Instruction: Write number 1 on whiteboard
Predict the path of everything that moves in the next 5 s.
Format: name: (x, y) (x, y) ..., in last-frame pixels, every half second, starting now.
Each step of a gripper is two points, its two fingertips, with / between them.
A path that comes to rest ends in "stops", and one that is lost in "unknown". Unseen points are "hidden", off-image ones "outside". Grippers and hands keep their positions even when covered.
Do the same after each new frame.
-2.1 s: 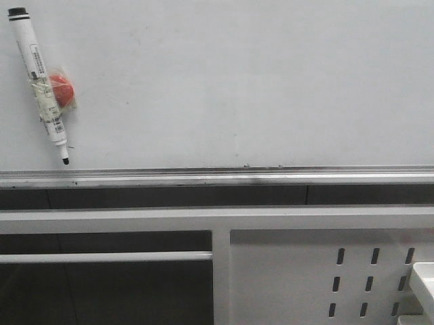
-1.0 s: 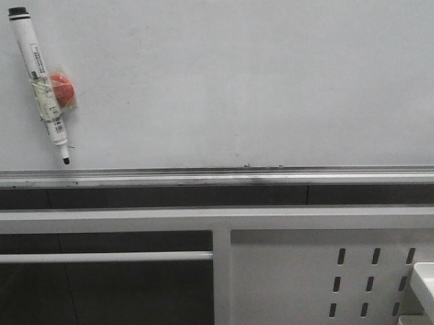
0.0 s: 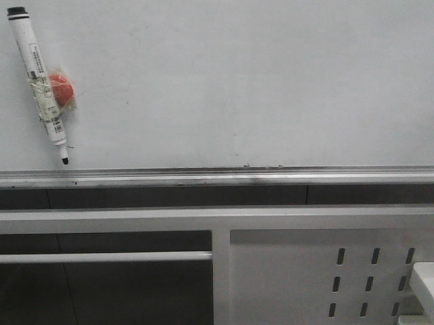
white marker with taped red magnet: (42, 85) (42, 85) (42, 85) (42, 85) (42, 85) (42, 85) (42, 85) (83, 86) (195, 91) (245, 77) (251, 84)
left gripper: outside outside outside outside (20, 131)/(1, 159) (40, 128)/(34, 148) (61, 125)/(66, 138) (102, 130)/(104, 147) (183, 140)/(193, 153) (204, 109)/(214, 134) (212, 112)/(220, 138)
right gripper: outside outside outside outside outside outside outside outside outside (383, 45)/(385, 13) (251, 85)/(255, 66)

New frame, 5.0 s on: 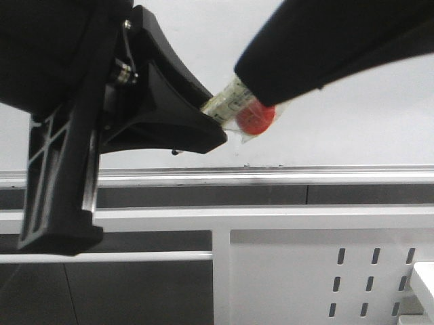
white marker with taped red magnet: (251, 84) (256, 72) (271, 22) (269, 4) (286, 7) (288, 5) (293, 41) (296, 95) (284, 98) (269, 80) (259, 77)
left gripper: (212, 112)/(220, 138) (212, 116)/(222, 144) outside outside outside outside outside outside (79, 58)/(89, 84) (137, 93)/(153, 125) (184, 124)/(205, 159)
right gripper: (251, 85)/(255, 66) (264, 62)/(260, 47) outside outside outside outside outside (307, 74)/(303, 62) (301, 63)/(293, 48) (288, 34)/(275, 18) (277, 28)/(263, 11)

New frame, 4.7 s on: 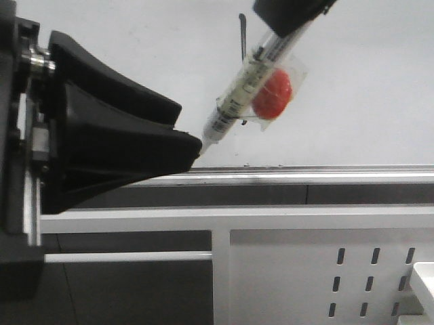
white marker with taped red magnet: (260, 73) (259, 80) (234, 86) (218, 91) (228, 91) (226, 87) (175, 59) (59, 37) (39, 49) (70, 66) (91, 80)
left gripper: (176, 116)/(196, 153) (189, 129)/(211, 163) (186, 125)/(212, 161) (185, 122)/(213, 159) (193, 124)/(214, 155) (194, 124)/(212, 149) (161, 96)/(174, 111) (65, 72)/(75, 78) (53, 88)/(63, 101) (85, 109)/(101, 128) (105, 124)/(129, 145)
right gripper: (277, 26)/(264, 11) (277, 28)/(262, 12) (250, 35)/(234, 16) (231, 41)/(215, 22) (240, 45)/(224, 28) (224, 38)/(227, 18) outside outside outside outside outside

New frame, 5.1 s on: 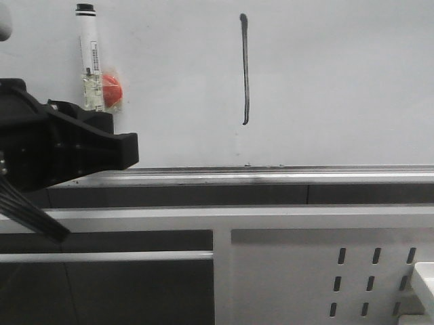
white marker with taped red magnet: (95, 83) (121, 79) stops
left gripper: (108, 127)/(134, 149) (132, 119)/(146, 148) (134, 131)/(134, 167) (40, 132)/(0, 196) (49, 117)/(9, 181) (57, 101)/(18, 166) outside outside outside outside outside

